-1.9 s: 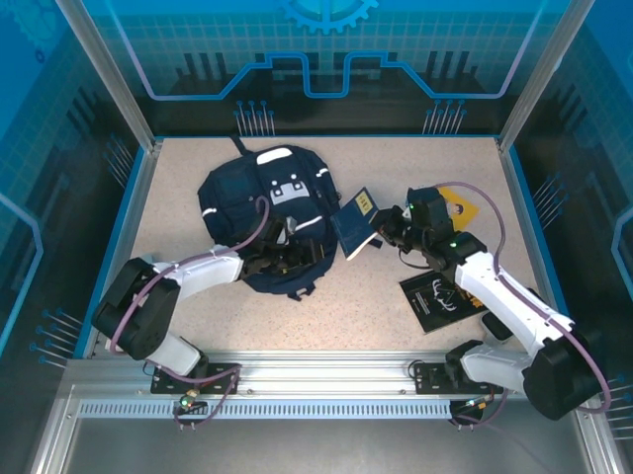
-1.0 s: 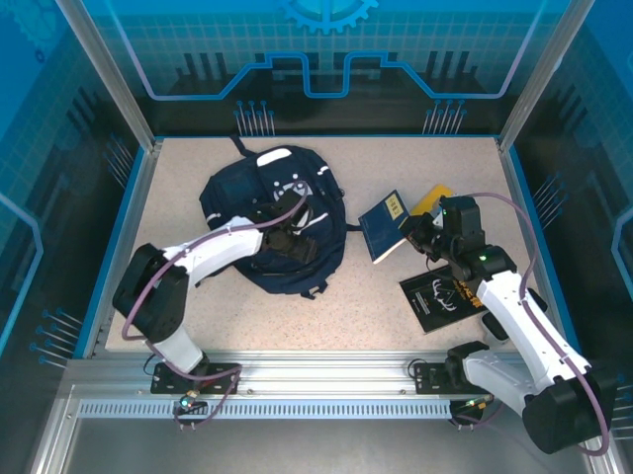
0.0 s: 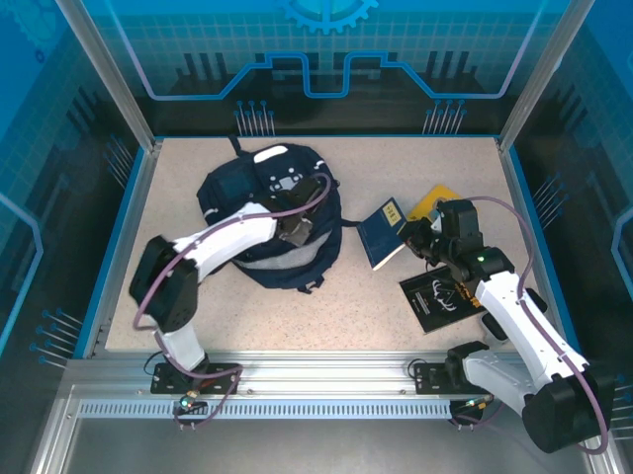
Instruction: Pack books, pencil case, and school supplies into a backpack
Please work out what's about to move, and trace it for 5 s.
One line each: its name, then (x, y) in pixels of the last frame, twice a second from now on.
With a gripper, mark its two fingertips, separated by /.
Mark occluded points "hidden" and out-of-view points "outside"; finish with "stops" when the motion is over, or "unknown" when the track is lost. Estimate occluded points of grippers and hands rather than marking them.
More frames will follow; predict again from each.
navy blue backpack: (270, 216) (277, 227) (280, 227) (283, 226) (285, 228) (287, 229) (275, 233) (250, 238) stops
blue book with yellow label: (384, 233) (370, 235) (364, 218) (330, 229) hidden hidden hidden hidden hidden hidden hidden
yellow illustrated book: (440, 214) (440, 214) (440, 214) (440, 214) (440, 214) (440, 214) (440, 214) (438, 217) (432, 223) (421, 228) (401, 238)
left gripper: (302, 242)/(299, 244) (293, 220)/(290, 223) (297, 219)/(294, 222) (300, 218)/(297, 221) (299, 216)/(296, 219) (298, 214)/(295, 217) (291, 224)/(287, 228) (280, 247)/(275, 252) (289, 246)/(284, 251) (294, 245)/(289, 250) (308, 246)/(303, 251)
right gripper: (397, 233)/(400, 237) (380, 229)/(383, 233) (383, 222)/(386, 227) (347, 221)/(350, 226) (331, 222)/(335, 230) (315, 223)/(320, 234) (328, 224)/(335, 236) (376, 223)/(389, 231) (388, 215)/(408, 224) (379, 224)/(399, 230) (366, 236)/(386, 241)

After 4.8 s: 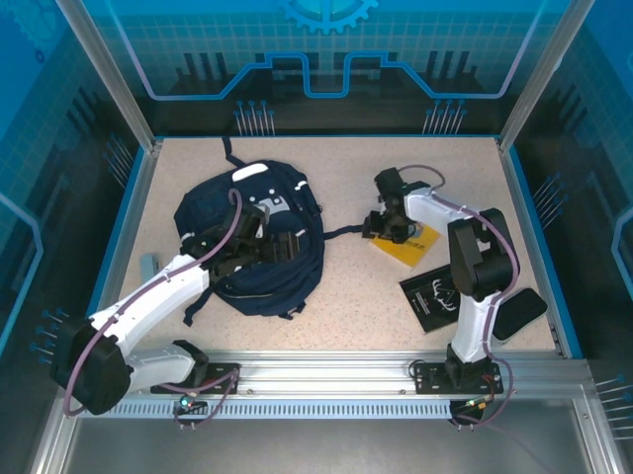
yellow illustrated book: (407, 235) (394, 243) (381, 252) (371, 259) (371, 259) (370, 259) (370, 259) (372, 245) (354, 219) (337, 211) (330, 210)
left gripper: (299, 246)/(294, 251) (322, 247)/(318, 252) (345, 248)/(342, 252) (363, 250)/(360, 254) (361, 254)/(358, 257) (360, 256)/(357, 259) (360, 256)/(357, 259) (349, 225)/(343, 231) (329, 204)/(307, 223) (323, 202)/(295, 228) (320, 202)/(306, 218)
right gripper: (364, 233)/(384, 238) (370, 239)/(388, 246) (376, 246)/(393, 253) (381, 251)/(397, 260) (380, 252)/(395, 261) (381, 247)/(393, 256) (386, 247)/(393, 254) (388, 235)/(392, 241) (371, 212)/(375, 217) (354, 202)/(358, 207) (349, 199)/(353, 204)

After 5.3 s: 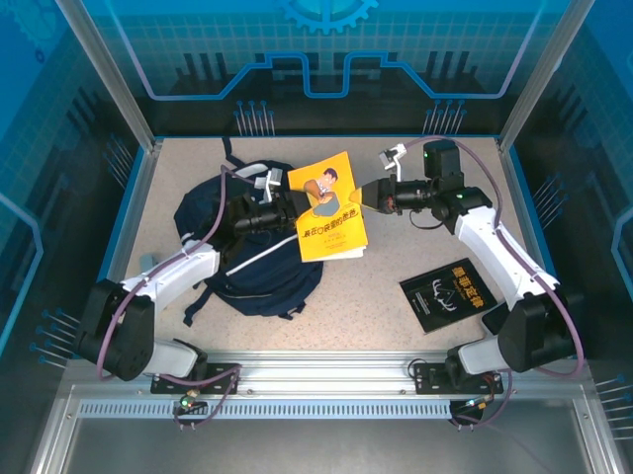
navy blue backpack: (250, 238) (250, 238) (250, 238) (250, 238) (250, 238) (250, 238) (250, 238) (250, 238) (250, 235) (259, 233) (273, 231)
yellow illustrated book: (327, 207) (303, 195) (283, 188) (274, 188) (276, 190) (304, 201) (368, 202) (377, 210) (379, 212) (380, 215) (354, 229)
left gripper: (316, 202)/(313, 208) (291, 193)/(288, 199) (271, 187)/(269, 193) (262, 186)/(261, 192) (263, 187)/(260, 196) (278, 203)/(269, 221) (299, 244)/(290, 252) (299, 270)/(290, 270) (293, 265)/(290, 265) (290, 243)/(287, 245) (298, 228)/(295, 230)
right gripper: (348, 197)/(352, 201) (341, 198)/(350, 213) (322, 200)/(333, 222) (294, 201)/(301, 224) (299, 203)/(304, 214) (324, 210)/(328, 216) (381, 217)/(384, 222) (389, 224)/(392, 229) (391, 226)/(394, 230) (393, 229)/(396, 234) (371, 238)/(374, 243)

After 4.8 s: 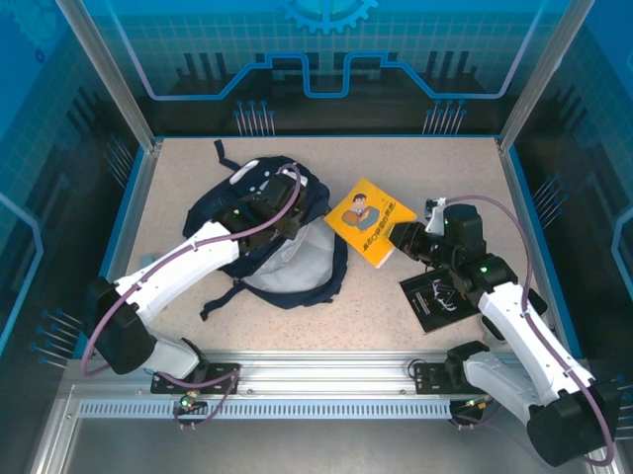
navy blue backpack: (269, 232) (279, 230) (286, 230) (288, 230) (288, 230) (285, 233) (271, 236) (261, 238) stops
yellow illustrated book: (370, 222) (329, 238) (305, 226) hidden hidden hidden hidden hidden hidden hidden hidden
black book with antlers: (448, 295) (448, 295) (448, 295) (448, 295) (448, 295) (448, 295) (448, 295) (448, 295) (441, 290) (412, 277) (385, 269)
left gripper: (296, 231)/(293, 234) (302, 222)/(299, 225) (302, 217)/(299, 221) (302, 216)/(299, 220) (302, 216)/(299, 220) (302, 223)/(299, 227) (302, 233)/(296, 238) (301, 239)/(295, 245) (301, 238)/(295, 244) (305, 240)/(299, 245) (327, 245)/(321, 250)
right gripper: (387, 235)/(390, 240) (347, 242)/(350, 247) (318, 232)/(321, 237) (305, 229)/(311, 239) (310, 230)/(314, 243) (330, 240)/(337, 250) (372, 242)/(384, 251) (404, 247)/(423, 259) (402, 253)/(427, 267) (371, 251)/(398, 259) (364, 252)/(388, 258)

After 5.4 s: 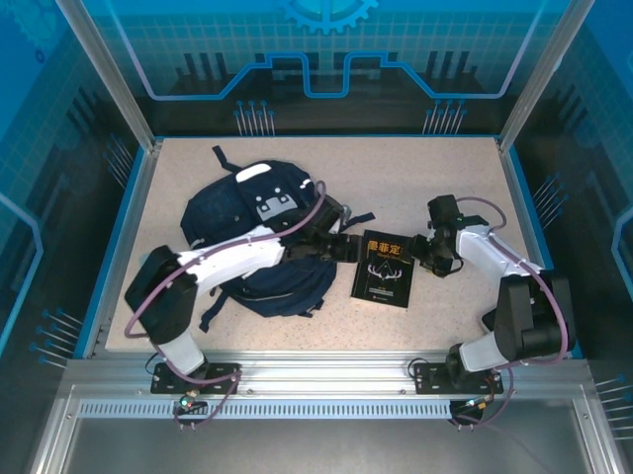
black book with antlers: (385, 269) (385, 269) (385, 269) (384, 269) (383, 269) (383, 269) (389, 250) (349, 231) (307, 218) (304, 227) (304, 231)
left gripper: (360, 250)/(355, 254) (364, 260)/(360, 263) (367, 268)/(364, 270) (366, 268)/(363, 270) (366, 268)/(363, 270) (366, 268)/(363, 270) (358, 227)/(350, 234) (329, 214)/(311, 234) (300, 215)/(275, 243) (294, 231)/(276, 249) (293, 234)/(286, 241)
right gripper: (407, 252)/(423, 266) (403, 259)/(418, 271) (401, 266)/(413, 275) (397, 262)/(410, 270) (394, 260)/(406, 266) (395, 264)/(403, 269) (394, 242)/(400, 247) (356, 223)/(361, 228) (318, 212)/(322, 216) (318, 223)/(322, 226) (329, 223)/(340, 231)

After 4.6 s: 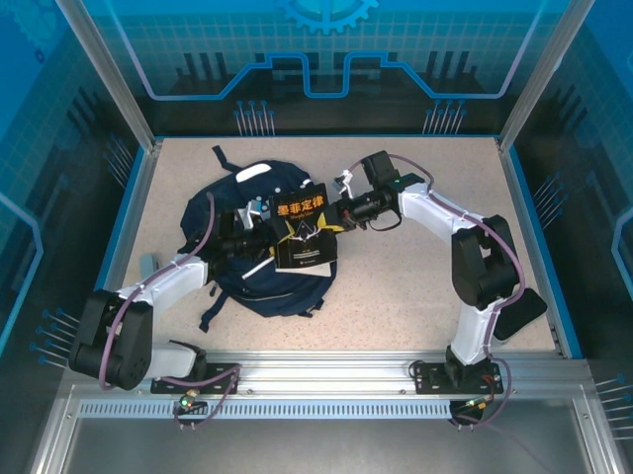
black book with antlers: (304, 229) (305, 232) (290, 185) (276, 168) (274, 166) (276, 167) (299, 190) (345, 209) (382, 214) (390, 217) (388, 219)
left gripper: (293, 234)/(276, 250) (293, 234)/(289, 239) (279, 193)/(277, 199) (269, 178)/(268, 184) (268, 175)/(267, 181) (270, 175)/(269, 181) (276, 195)/(266, 211) (304, 235)/(290, 247) (319, 268)/(307, 268) (315, 275)/(307, 273) (312, 268)/(308, 268)
right gripper: (318, 225)/(322, 228) (331, 222)/(344, 232) (341, 203)/(352, 223) (301, 194)/(310, 217) (293, 184)/(298, 207) (295, 184)/(300, 200) (311, 200)/(315, 208) (352, 214)/(356, 219) (388, 220)/(392, 225) (397, 223)/(401, 228) (397, 226)/(401, 231)

